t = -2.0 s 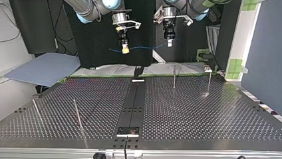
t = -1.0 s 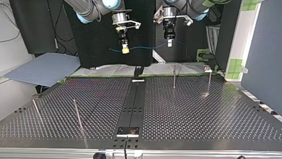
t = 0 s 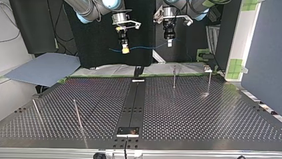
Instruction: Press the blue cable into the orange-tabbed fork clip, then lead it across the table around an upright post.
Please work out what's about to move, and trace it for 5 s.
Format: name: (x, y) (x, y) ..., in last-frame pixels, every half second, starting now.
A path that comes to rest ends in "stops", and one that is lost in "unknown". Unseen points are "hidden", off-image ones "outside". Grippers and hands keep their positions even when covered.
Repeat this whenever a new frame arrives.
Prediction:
blue cable: (159, 47) (159, 47) (159, 46) (160, 46) (160, 45) (160, 43) (159, 45) (161, 46) (163, 48) (165, 51) (167, 52)
robot's left gripper: (170, 46) (170, 46) (170, 46) (170, 46) (169, 44) (168, 42) (168, 43) (168, 43) (172, 45) (175, 48) (179, 51)
robot's right gripper: (126, 51) (126, 51) (126, 51) (128, 48) (129, 48) (129, 48) (128, 48) (133, 49) (135, 53) (138, 56) (141, 58)

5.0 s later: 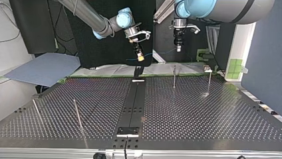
blue cable: (167, 52) (170, 58) (169, 61) (168, 62) (167, 63) (167, 64) (166, 66) (166, 68) (165, 72) stops
robot's left gripper: (179, 51) (187, 59) (185, 62) (183, 62) (183, 65) (183, 69) (184, 71) (185, 75) (186, 77) (189, 75) (187, 70)
robot's right gripper: (141, 58) (143, 61) (143, 64) (142, 65) (139, 66) (140, 66) (137, 68) (135, 71) (133, 74) stops

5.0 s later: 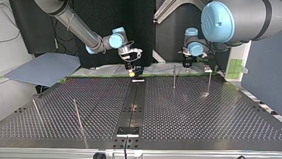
robot's left gripper: (187, 70) (185, 68) (181, 62) (179, 64) (178, 64) (178, 64) (175, 63) (171, 63) (164, 68) (165, 69) (168, 72)

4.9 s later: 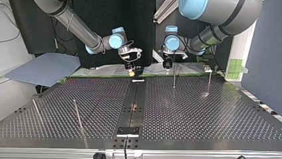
blue cable: (160, 71) (160, 71) (160, 71) (159, 72) (157, 77) (154, 85) (149, 93) (144, 99) (137, 106) (132, 113) (128, 117)
robot's left gripper: (167, 72) (168, 73) (168, 73) (168, 74) (164, 76) (159, 88) (154, 98) (151, 104) (145, 110) (138, 117) (133, 123)
robot's right gripper: (132, 73) (132, 73) (132, 73) (130, 75) (127, 79) (123, 86) (117, 97) (106, 105) (89, 111) (82, 111) (78, 111)

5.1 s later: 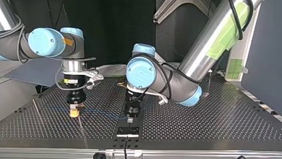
blue cable: (126, 117) (118, 121) (108, 120) (105, 116) (103, 112) (104, 108) (108, 105) (111, 103) (112, 102) stops
robot's left gripper: (130, 122) (122, 126) (115, 125) (103, 122) (99, 119) (102, 113) (103, 109) (104, 109) stops
robot's right gripper: (77, 111) (64, 114) (41, 119) (40, 118) (40, 117) (39, 113) (46, 104) (53, 99) (57, 97) (63, 92) (67, 87)

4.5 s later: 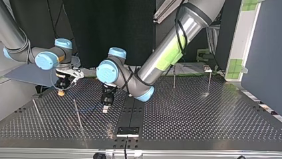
robot's left gripper: (106, 109) (106, 108) (107, 109) (107, 109) (107, 109) (107, 109) (107, 109) (108, 108) (109, 103) (111, 102) (102, 93)
robot's right gripper: (63, 92) (67, 87) (69, 82) (70, 78) (69, 74) (66, 72) stops

